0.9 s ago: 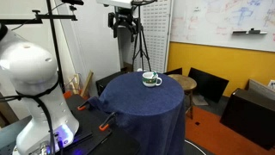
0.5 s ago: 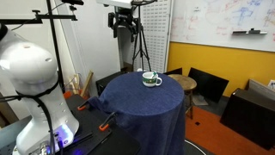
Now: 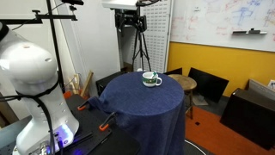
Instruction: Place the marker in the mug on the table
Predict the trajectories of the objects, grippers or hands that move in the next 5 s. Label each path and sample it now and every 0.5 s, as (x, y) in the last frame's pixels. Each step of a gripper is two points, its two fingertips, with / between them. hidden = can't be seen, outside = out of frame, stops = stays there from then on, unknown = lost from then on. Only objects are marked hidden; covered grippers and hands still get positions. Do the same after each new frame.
gripper: (140, 39)/(124, 37) (152, 42)/(138, 41) (156, 49)/(144, 46) (157, 54)/(146, 51) (158, 60)/(146, 57) (157, 60)/(146, 57) (156, 65)/(145, 62) (157, 70)/(147, 67) (156, 72)/(148, 69) (156, 73)/(149, 71) (156, 75)/(150, 73)

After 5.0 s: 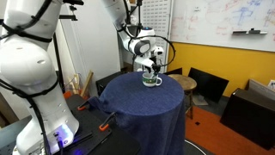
white marker with green cap: (152, 77) (152, 77) (152, 77) (152, 77) (152, 75) (152, 72) (152, 67) (149, 64) (143, 63) (135, 64) (131, 65)
gripper: (156, 75)/(150, 73) (157, 75)/(151, 73) (156, 75)/(153, 74) (156, 74)/(153, 74) (156, 72)/(154, 72) (155, 68)/(153, 68) (156, 61)/(153, 61) (152, 57)/(150, 57) (146, 56)/(143, 56) (138, 57)/(136, 57) (133, 61)/(131, 61)

